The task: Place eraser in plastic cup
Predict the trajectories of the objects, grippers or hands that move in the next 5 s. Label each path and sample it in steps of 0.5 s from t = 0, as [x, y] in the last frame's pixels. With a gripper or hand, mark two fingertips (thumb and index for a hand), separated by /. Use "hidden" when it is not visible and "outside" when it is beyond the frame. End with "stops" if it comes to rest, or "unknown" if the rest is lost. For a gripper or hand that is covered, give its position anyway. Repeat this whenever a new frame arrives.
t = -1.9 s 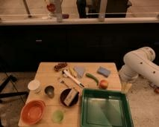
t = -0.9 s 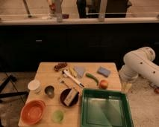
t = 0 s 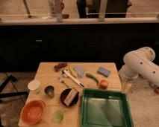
small red bowl: [60, 6] [63, 7] [64, 8] [65, 9] [65, 10] [65, 11] [65, 11] [65, 11] [65, 12] [64, 13] [64, 14]
robot's right gripper: [123, 92]/[118, 74] [123, 92]/[118, 74] [120, 90]/[114, 73] [110, 89]/[101, 73] [102, 90]/[90, 75] [103, 90]/[90, 75] [97, 89]/[85, 75] [84, 90]/[70, 77] [80, 95]/[66, 83] [78, 98]/[65, 86] [77, 99]/[64, 87]

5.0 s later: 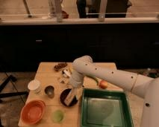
whiteboard eraser: [71, 97] [71, 97] [71, 97] [71, 97] [71, 97] [70, 97] [71, 96] [71, 94] [72, 92] [71, 92] [70, 93]
robot's right gripper: [77, 99]/[64, 87] [78, 99]/[65, 87] [78, 99]/[65, 87] [78, 98]/[66, 87] [77, 97]/[66, 87] [74, 94]/[69, 91] [73, 94]/[70, 91] [74, 92]/[70, 89] [74, 90]/[71, 87] stops

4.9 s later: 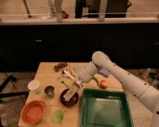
whiteboard eraser: [71, 92] [67, 96] [63, 99] [59, 102] [59, 103] [57, 108] [55, 111] [56, 113] [56, 115] [56, 117] [56, 117]
human hand: outside outside outside outside outside outside outside [70, 8]/[68, 8] [69, 10]/[66, 10] [67, 12]/[65, 11] outside
robot's right gripper: [75, 89]/[72, 86] [71, 92]/[67, 89] [66, 96]/[61, 93] [64, 98]/[60, 95] [64, 98]/[59, 96] [60, 103]/[56, 101] [59, 105]/[54, 103] [60, 107]/[55, 104] [60, 109]/[55, 107] [59, 110]/[55, 108] [60, 110]/[55, 108]

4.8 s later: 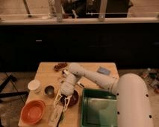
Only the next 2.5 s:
robot's right gripper: [60, 110]/[55, 108] [60, 110]/[56, 108] [60, 110]/[56, 108] [64, 112]/[52, 106] [67, 112]/[49, 103] [67, 112]/[49, 103]

